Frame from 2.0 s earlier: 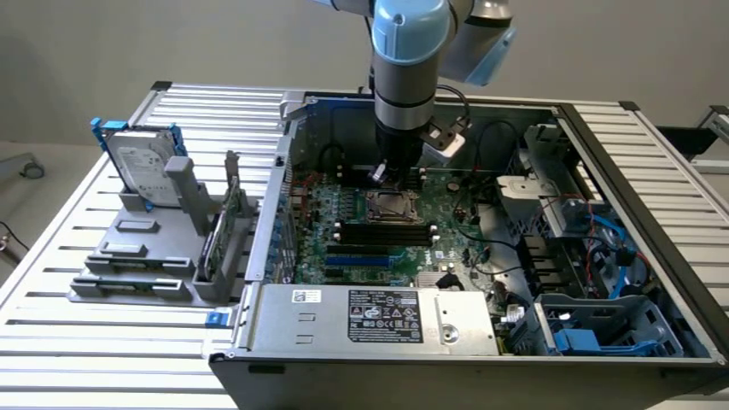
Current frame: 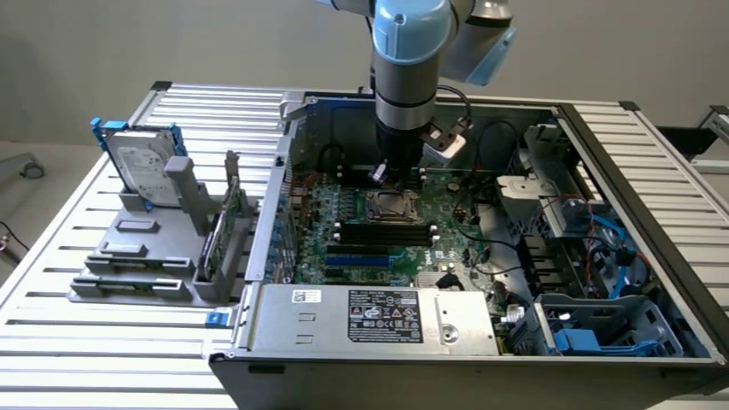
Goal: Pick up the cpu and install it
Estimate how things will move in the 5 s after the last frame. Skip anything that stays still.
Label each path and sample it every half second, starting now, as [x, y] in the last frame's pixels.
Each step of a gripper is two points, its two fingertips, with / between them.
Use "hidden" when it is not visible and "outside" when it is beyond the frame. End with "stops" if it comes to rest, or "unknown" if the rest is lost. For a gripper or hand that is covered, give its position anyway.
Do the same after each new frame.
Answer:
gripper: [399, 188]/[399, 188] [399, 188]/[399, 187] [399, 186]/[399, 186] [400, 185]/[400, 184] [400, 188]/[400, 188] [401, 191]/[401, 191] [400, 191]/[400, 191] [396, 192]/[396, 192] [391, 193]/[392, 193] [385, 194]/[386, 194] [383, 193]/[383, 193]

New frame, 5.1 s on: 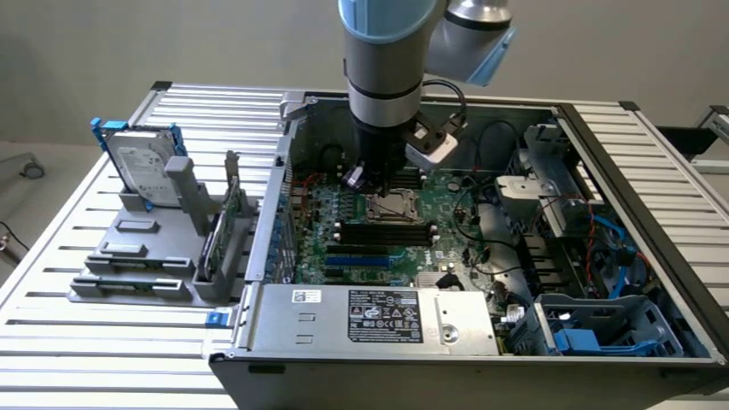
gripper: [383, 194]/[383, 193] [383, 197]/[383, 197] [381, 199]/[382, 198] [378, 201]/[378, 201] [377, 203]/[377, 203] [377, 205]/[377, 204] [375, 206]/[375, 206] [372, 208]/[372, 207] [370, 209]/[371, 209] stops

